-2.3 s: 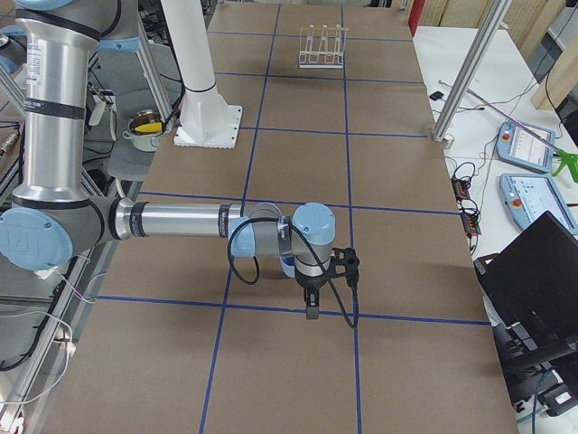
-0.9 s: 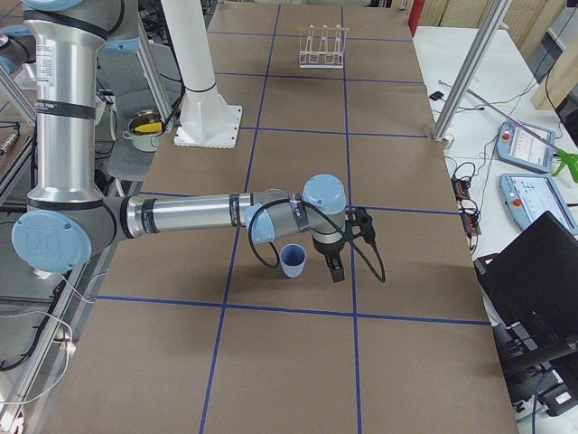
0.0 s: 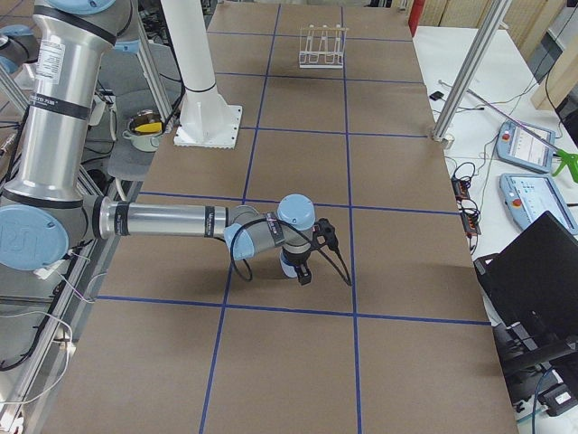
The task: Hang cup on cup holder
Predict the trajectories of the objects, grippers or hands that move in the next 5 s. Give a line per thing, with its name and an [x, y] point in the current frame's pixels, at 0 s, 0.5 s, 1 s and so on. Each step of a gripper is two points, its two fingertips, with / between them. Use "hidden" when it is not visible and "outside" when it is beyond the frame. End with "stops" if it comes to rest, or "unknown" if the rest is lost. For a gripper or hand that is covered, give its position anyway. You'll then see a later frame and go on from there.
light blue cup: [293, 260] [293, 258] [293, 257] [296, 251] [319, 221] [328, 187] [322, 149] [316, 115] [307, 86] [295, 67] [284, 54]
robot's left gripper: outside outside outside outside outside outside [337, 3]/[332, 0] [316, 21]/[315, 9] [298, 35]/[300, 19] [273, 43]/[277, 25] [268, 42]/[275, 21]
robot's right gripper: [292, 255]/[302, 279] [291, 260]/[298, 277] [291, 265]/[294, 272] [300, 257]/[300, 259] [320, 232]/[320, 233] [329, 195]/[330, 196] [323, 161]/[323, 162] [318, 129]/[318, 130] [309, 98]/[309, 100] [296, 77]/[296, 79] [288, 66]/[288, 67]

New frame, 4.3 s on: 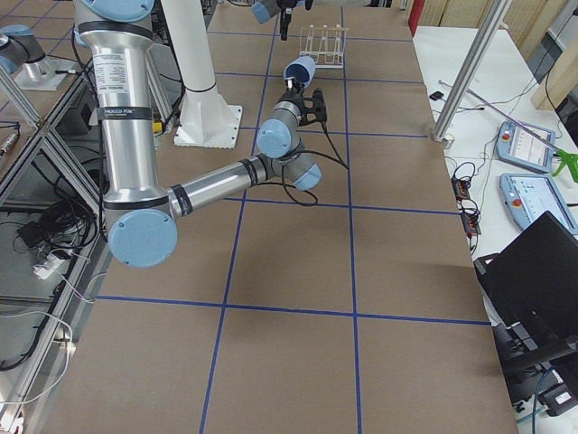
light blue cup: [300, 72] [289, 60] [278, 47] [272, 45] [270, 45] [269, 44] [268, 43] [268, 41] [274, 41] [285, 41] [297, 41]
robot's left gripper: [283, 41]/[286, 24] [267, 42]/[273, 22] [272, 42]/[279, 21] [274, 43]/[282, 22] [272, 45]/[279, 24] [270, 45]/[277, 26] [270, 44]/[276, 29] [271, 44]/[276, 28] [271, 40]/[276, 24] [281, 36]/[286, 20] [297, 38]/[300, 24]
robot's right gripper: [300, 85]/[301, 86] [292, 70]/[293, 72] [280, 63]/[281, 64] [273, 61]/[274, 62] [272, 57]/[273, 58] [270, 59]/[270, 60] [269, 58]/[270, 59] [268, 54]/[271, 61] [267, 61]/[276, 82] [280, 89]/[285, 113] [311, 128]/[311, 155]

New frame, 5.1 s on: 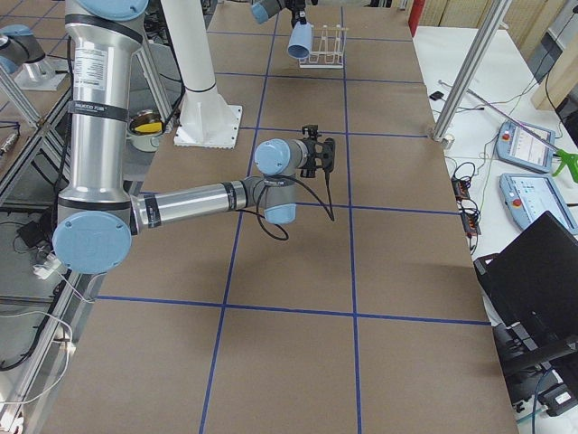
light blue cup: [300, 41] [311, 36] [323, 30] [336, 22] [342, 18] [344, 18] [345, 19] [343, 23] [340, 27] [338, 31] [338, 36]
robot's left gripper: [302, 39]/[304, 26] [311, 31]/[311, 25] [324, 22]/[323, 24] [336, 12]/[334, 18] [348, 6]/[346, 14] [349, 7]/[346, 14] [350, 13]/[346, 19] [351, 18]/[348, 24] [343, 21]/[340, 26] [341, 22]/[338, 28] [341, 28]/[338, 33]
robot's right gripper: [319, 138]/[318, 166] [331, 178]/[329, 207] [328, 224]/[332, 252] [317, 259]/[325, 287] [314, 265]/[324, 293] [316, 263]/[325, 292] stops

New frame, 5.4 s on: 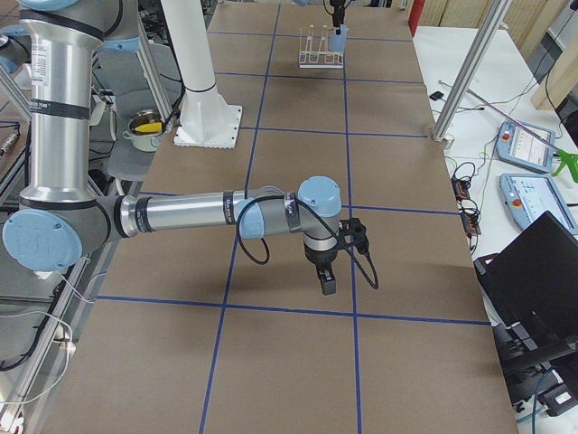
robot's left gripper: [340, 32]/[337, 37] [339, 38]/[336, 43] [340, 38]/[337, 44] [344, 29]/[339, 36] [349, 2]/[343, 10] outside outside outside stops
robot's right gripper: [317, 262]/[326, 291] [316, 264]/[325, 293] [315, 266]/[323, 295] [314, 269]/[321, 299] [311, 274]/[318, 304] [310, 275]/[317, 305] [310, 277]/[316, 308] stops

